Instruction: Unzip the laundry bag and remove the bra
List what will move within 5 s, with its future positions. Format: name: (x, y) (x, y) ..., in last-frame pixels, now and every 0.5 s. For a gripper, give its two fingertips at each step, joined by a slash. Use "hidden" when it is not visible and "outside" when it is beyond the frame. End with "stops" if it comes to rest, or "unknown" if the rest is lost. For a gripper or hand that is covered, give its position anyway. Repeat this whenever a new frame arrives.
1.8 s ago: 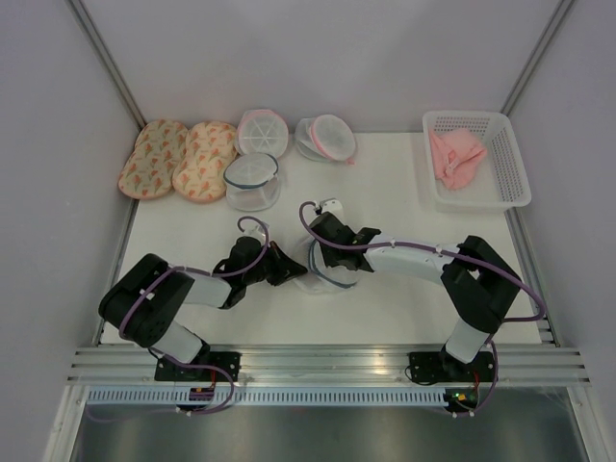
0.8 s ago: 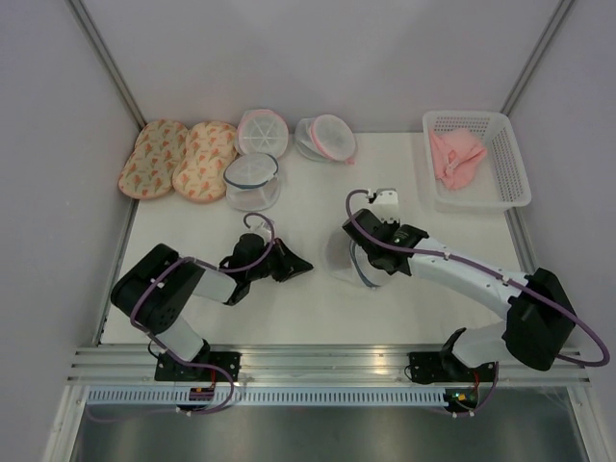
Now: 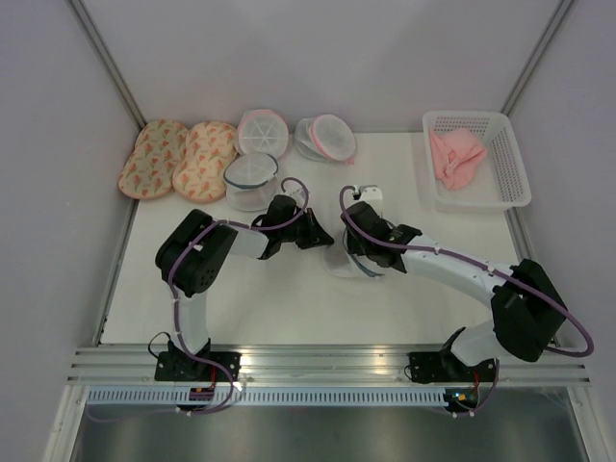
white mesh laundry bag with blue zipper: (356, 252) (363, 249) (368, 251) (370, 255) (366, 262) (370, 268) (371, 272) (370, 275) (372, 276) (371, 277) (365, 281)
red bra: hidden hidden hidden hidden (360, 252) (355, 256) (351, 260) (348, 263) (351, 257) (373, 226) (420, 157)
robot's left gripper: (333, 241)/(333, 241) (337, 254)/(337, 254) (340, 262)/(340, 262) (340, 265)/(340, 265) (335, 273)/(335, 273) (328, 281)/(328, 281) (320, 289)/(320, 289) (320, 289)/(320, 289) (320, 289)/(320, 289) (320, 290)/(320, 290) (314, 296)/(314, 296)
robot's right gripper: (354, 240)/(367, 239) (346, 245)/(362, 243) (363, 245)/(367, 245) (376, 243)/(376, 243) (420, 230)/(427, 232) (377, 226)/(399, 226) (349, 250)/(365, 247) (348, 260)/(348, 260) (366, 238)/(366, 238) (395, 202)/(395, 202) (458, 133)/(458, 133)

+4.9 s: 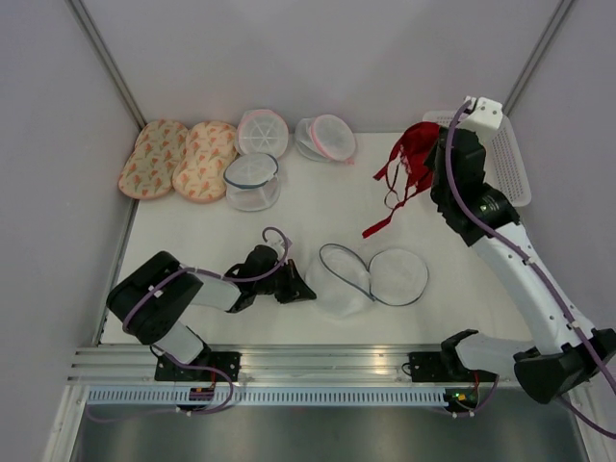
white mesh laundry bag with blue zipper: (366, 280) (356, 287) (356, 287) (356, 287) (356, 287) (354, 285) (345, 275) (336, 264) (327, 253) (335, 240) (302, 268)
red bra: (412, 164) (490, 100) (464, 153) (480, 173) stops
robot's left gripper: (315, 296)/(315, 296) (306, 305)/(306, 305) (303, 306)/(303, 306) (307, 297)/(307, 297) (306, 278)/(309, 277) (297, 267)/(310, 263) (295, 265)/(309, 260) (283, 273)/(295, 266) (268, 267)/(281, 259) (260, 268)/(273, 259) (245, 269)/(259, 258)
robot's right gripper: (447, 141)/(447, 141) (532, 77)/(532, 77) (482, 117)/(493, 125) (427, 161)/(453, 170) (410, 258)/(433, 266) (406, 283)/(413, 286) (394, 253)/(394, 253) (344, 254)/(344, 254) (378, 224)/(378, 224) (367, 228)/(367, 228) (329, 253)/(329, 253)

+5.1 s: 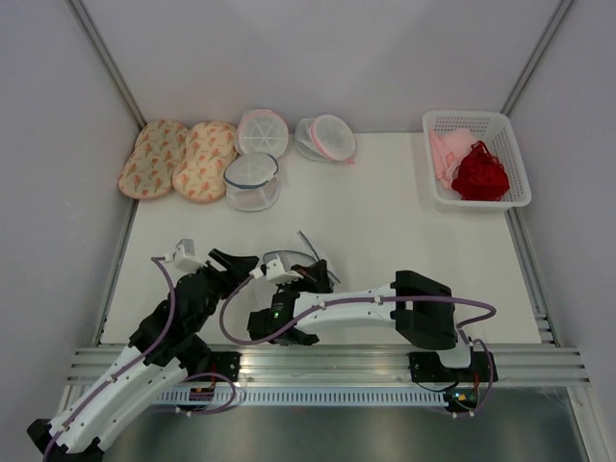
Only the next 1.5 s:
white mesh laundry bag with blue zipper: (295, 274) (287, 296) (285, 304) (284, 308)
robot's left gripper: (242, 269)/(256, 257) (239, 269)/(253, 257) (244, 271)/(261, 258) (267, 280)/(289, 270)
robot's right gripper: (324, 259)/(324, 259) (303, 293)/(315, 286) (301, 288)/(336, 275) (358, 243)/(397, 238)

